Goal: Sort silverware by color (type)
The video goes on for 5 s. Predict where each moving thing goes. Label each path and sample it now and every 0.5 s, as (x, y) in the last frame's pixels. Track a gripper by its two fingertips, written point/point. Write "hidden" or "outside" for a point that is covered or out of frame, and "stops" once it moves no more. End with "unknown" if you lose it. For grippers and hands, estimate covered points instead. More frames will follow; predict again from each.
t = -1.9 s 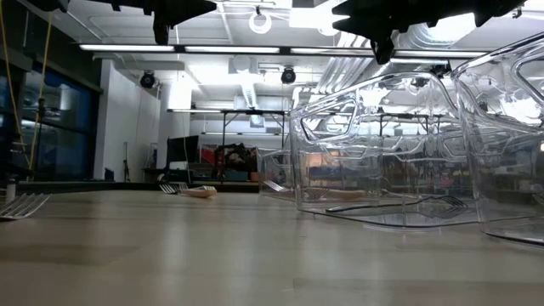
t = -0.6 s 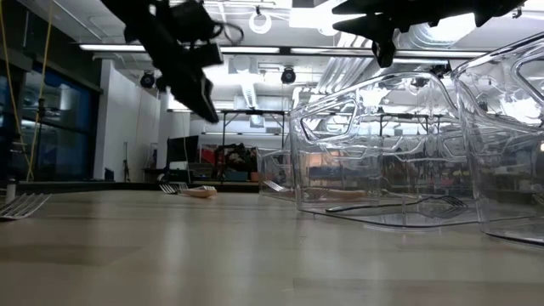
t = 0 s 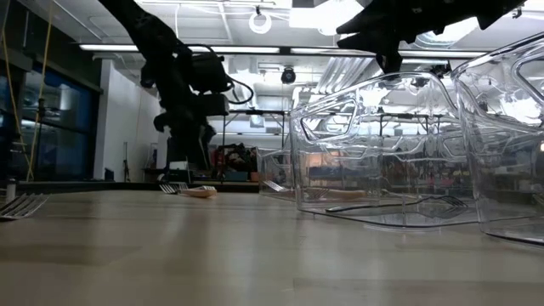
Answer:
fork with light wooden handle: (189, 190) (189, 190) (178, 190) (168, 190) (171, 161) (194, 91) (203, 45) (204, 43) stops
robot's left gripper: (209, 170)/(205, 169) (211, 178)/(202, 180) (208, 194)/(197, 197) (199, 197)/(195, 198) (204, 165)/(202, 164) (238, 33)/(237, 29) (219, 5)/outside stops
robot's right gripper: (338, 34)/(338, 44) (337, 36)/(337, 46) (336, 39)/(338, 49) (336, 40)/(338, 49) (336, 40)/(338, 50) (335, 39)/(337, 48) (331, 22)/(332, 32) stops

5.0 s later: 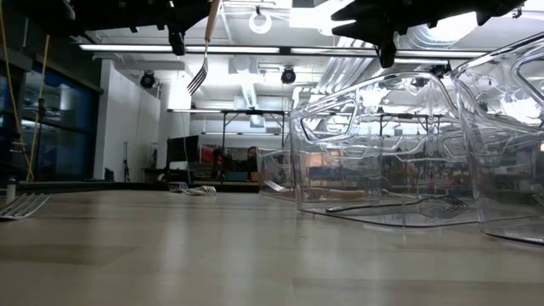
fork with light wooden handle: (207, 41) (218, 36) (232, 36) (246, 36) (258, 36) (263, 36) (280, 36) (315, 37) (350, 38) (336, 51) (322, 64)
robot's left gripper: (220, 3)/outside (228, 0)/outside outside outside outside (265, 1)/outside (241, 12)/outside (205, 9)/outside (198, 12)/outside (198, 13)/outside (198, 19)/(197, 7)
robot's right gripper: (331, 21)/(332, 30) (323, 20)/(324, 33) (266, 17)/(274, 41) (243, 14)/(252, 40) (249, 29)/(251, 34) (249, 32)/(250, 34) (275, 43)/(276, 45) (338, 78)/(338, 79) (343, 44)/(343, 46) (341, 39)/(342, 41) (319, 51)/(320, 52)

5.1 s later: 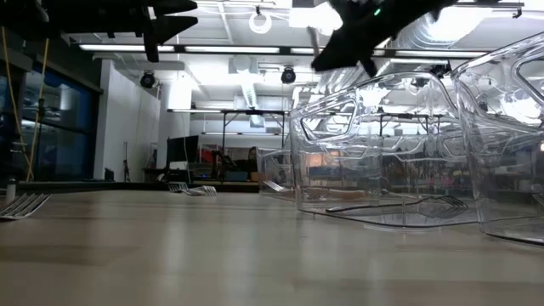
fork with light wooden handle: (319, 66) (311, 144) (311, 171) (310, 178) (309, 183) (308, 188) stops
robot's left gripper: (198, 19)/(197, 7) (197, 21)/(197, 10) (197, 22)/(197, 10) (197, 22)/(197, 10) (197, 22)/(197, 10) (198, 10)/outside (198, 10)/outside stops
robot's right gripper: (314, 68)/(315, 69) (307, 150)/(308, 151) (305, 167)/(311, 170) (305, 129)/(310, 134) (320, 59)/(322, 68) outside/(316, 0) outside/(316, 2) stops

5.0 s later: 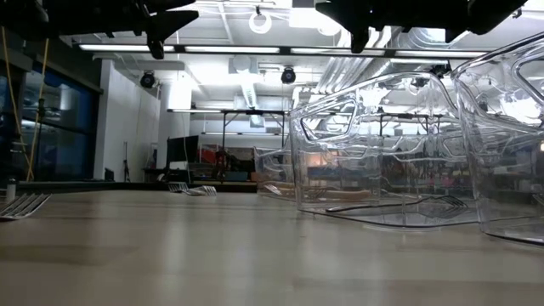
robot's left gripper: (198, 14)/(196, 1) (198, 14)/(196, 1) (198, 14)/(196, 1) (195, 6)/outside (33, 36)/(20, 8) outside outside outside outside outside outside
robot's right gripper: outside/(316, 6) outside/(316, 6) outside/(316, 6) outside/(316, 6) outside/(316, 10) (318, 4)/(316, 14) (319, 13)/(317, 24) (320, 23)/(318, 33) (321, 29)/(319, 39) stops

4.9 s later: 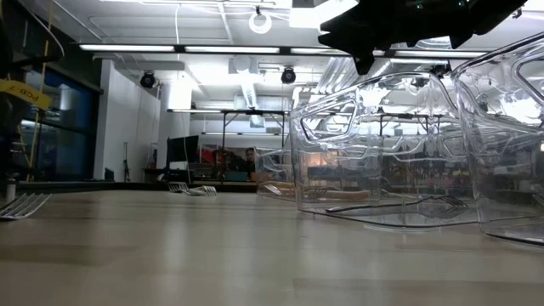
fork with reddish-brown wooden handle: hidden (3, 202) (32, 98) (126, 44) (198, 34) (227, 30) (252, 27) (260, 27) (268, 27) (285, 30) (315, 37)
robot's left gripper: outside outside outside (160, 42)/(160, 42) (233, 23)/(233, 23) (252, 16)/(252, 16) (255, 10)/(255, 10) (274, 9)/(274, 9) (274, 9)/(274, 9) (274, 12)/(274, 10) (242, 34)/(243, 21)
robot's right gripper: (321, 29)/(319, 38) (321, 29)/(319, 38) (321, 28)/(319, 38) (320, 24)/(318, 34) (315, 9)/(315, 21) (315, 10)/(315, 21) (312, 15)/(312, 28) (273, 17)/(275, 29) (266, 21)/(268, 31) (268, 28)/(268, 28) (289, 29)/(289, 29)

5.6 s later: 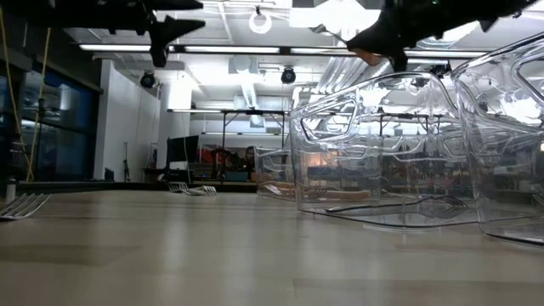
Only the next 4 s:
fork with reddish-brown wooden handle: (350, 46) (372, 81) (395, 117) (409, 152) (413, 177) (415, 184) stops
robot's right gripper: (347, 48)/(347, 48) (356, 37)/(356, 37) (374, 86)/(374, 86) (404, 155)/(404, 155) (412, 179)/(412, 179) (417, 186)/(417, 186) (415, 184)/(423, 184) (393, 129)/(404, 132) (345, 24)/(346, 45)

